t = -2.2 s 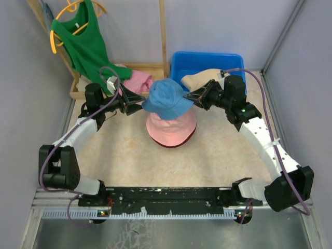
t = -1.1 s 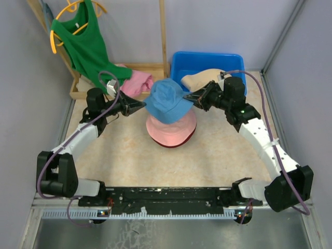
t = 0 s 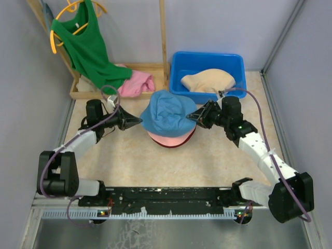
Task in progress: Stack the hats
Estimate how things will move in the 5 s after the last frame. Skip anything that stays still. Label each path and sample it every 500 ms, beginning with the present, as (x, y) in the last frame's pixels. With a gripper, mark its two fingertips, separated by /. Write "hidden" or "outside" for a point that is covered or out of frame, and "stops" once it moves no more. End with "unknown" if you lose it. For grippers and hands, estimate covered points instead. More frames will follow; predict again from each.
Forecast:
blue bucket hat: (169, 114) (169, 114) (170, 114) (170, 114) (170, 118) (170, 121) stops
robot's left gripper: (142, 120)/(142, 120) (142, 115)/(142, 115) (142, 114)/(142, 114) (142, 113)/(142, 113) (144, 118)/(144, 118) (145, 122)/(145, 122) stops
robot's right gripper: (187, 116)/(189, 118) (200, 108)/(205, 113) (197, 105)/(199, 110) (191, 108)/(191, 108) (192, 114)/(192, 114) (191, 117)/(191, 118) (191, 123)/(192, 123) (190, 129)/(190, 132) (199, 120)/(200, 123) (201, 123)/(204, 127) (197, 110)/(200, 114)

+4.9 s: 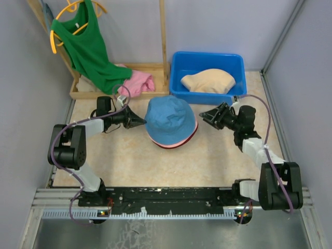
robot's left gripper: (146, 122)/(146, 122) (146, 121)/(146, 121) (146, 121)/(146, 121) (147, 121)/(147, 121) (147, 123)/(147, 123) (147, 124)/(147, 124) (145, 115)/(146, 113) (140, 119)/(142, 115) (134, 115)/(137, 111) (131, 114)/(134, 109) (130, 113)/(131, 111)
robot's right gripper: (200, 114)/(203, 118) (193, 111)/(196, 115) (190, 113)/(193, 117) (189, 118)/(189, 118) (190, 125)/(190, 125) (191, 125)/(191, 126) (194, 116)/(198, 119) (202, 76)/(216, 82) (205, 83)/(221, 88) (205, 93)/(219, 98) (211, 95)/(212, 95)

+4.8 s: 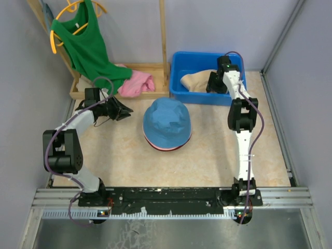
beige bucket hat: (207, 82) (209, 79) (211, 52) (201, 52) (191, 52) (186, 52) (184, 62) (184, 71) (184, 73) (185, 72) (187, 74)
robot's left gripper: (130, 114)/(132, 111) (127, 97)/(127, 96) (134, 79)/(137, 78) (159, 72)/(165, 72) (171, 73)/(175, 70) (181, 73)/(182, 72) (187, 61)/(187, 61) (189, 63)/(189, 63) (189, 64)/(189, 64) (189, 62)/(189, 62) (184, 62)/(184, 56)
robot's right gripper: (207, 94)/(216, 96) (214, 87)/(215, 87) (219, 62)/(219, 62) (208, 62)/(208, 62) (199, 63)/(199, 63) (187, 67)/(187, 67) (187, 65)/(199, 70) (194, 64)/(213, 57) (188, 69)/(207, 61) (188, 73)/(204, 66) (195, 67)/(195, 67)

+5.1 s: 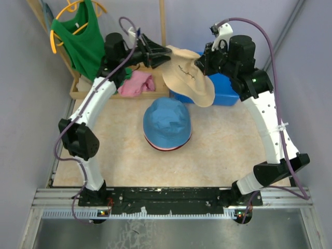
beige bucket hat: (188, 75) (177, 65) (171, 61) (174, 75) (175, 89) (170, 106) (163, 117) stops
robot's left gripper: (170, 57)/(170, 50) (156, 72)/(157, 67) (157, 67)/(159, 65) (159, 74)/(159, 74) (161, 94)/(161, 94) (155, 113)/(155, 113) (148, 129)/(148, 129) (147, 130)/(147, 130) (147, 127)/(147, 127) stops
robot's right gripper: (196, 62)/(196, 62) (194, 44)/(194, 44) (186, 44)/(186, 44) (193, 53)/(193, 53) (191, 74)/(192, 74) (178, 90)/(178, 90) (174, 107)/(176, 107) (194, 94)/(205, 96) (194, 110)/(200, 114) (192, 106)/(196, 110) (187, 105)/(190, 108)

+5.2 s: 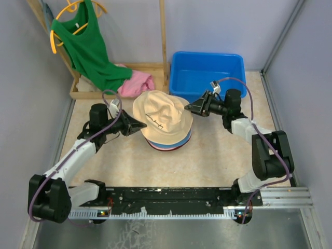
beige bucket hat: (162, 117) (165, 119) (167, 123) stops
robot's left gripper: (146, 125)/(146, 125) (146, 126)/(146, 126) (148, 131)/(148, 131) (149, 134)/(149, 134) (150, 141)/(150, 141) (145, 149)/(146, 146) (134, 128)/(137, 124) (136, 119)/(138, 115) (138, 117)/(140, 113) (143, 117)/(144, 114) (145, 119)/(145, 119)
robot's right gripper: (185, 107)/(186, 109) (191, 110)/(191, 110) (190, 116)/(190, 116) (190, 118)/(190, 118) (186, 113)/(186, 113) (184, 109)/(184, 109) (183, 108)/(183, 108) (183, 109)/(184, 109) (184, 108)/(184, 108) (184, 108)/(184, 108) (182, 107)/(189, 110)

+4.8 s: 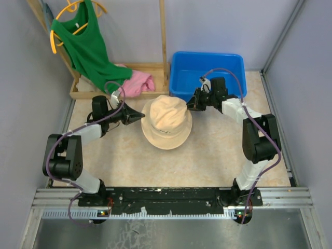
robot's left gripper: (145, 116)/(145, 116) (144, 121)/(144, 121) (146, 124)/(146, 124) (148, 125)/(148, 125) (148, 126)/(148, 126) (149, 125)/(149, 124) (138, 123)/(141, 119) (114, 113)/(124, 102) (92, 118)/(107, 111) (98, 126)/(114, 124) (101, 124)/(116, 124)
robot's right gripper: (184, 108)/(184, 108) (195, 109)/(203, 114) (193, 121)/(199, 126) (192, 122)/(194, 124) (193, 125)/(193, 125) (193, 124)/(194, 126) (198, 120)/(202, 123) (202, 114)/(216, 120) (213, 122)/(230, 126) (213, 121)/(230, 125) (218, 123)/(236, 123)

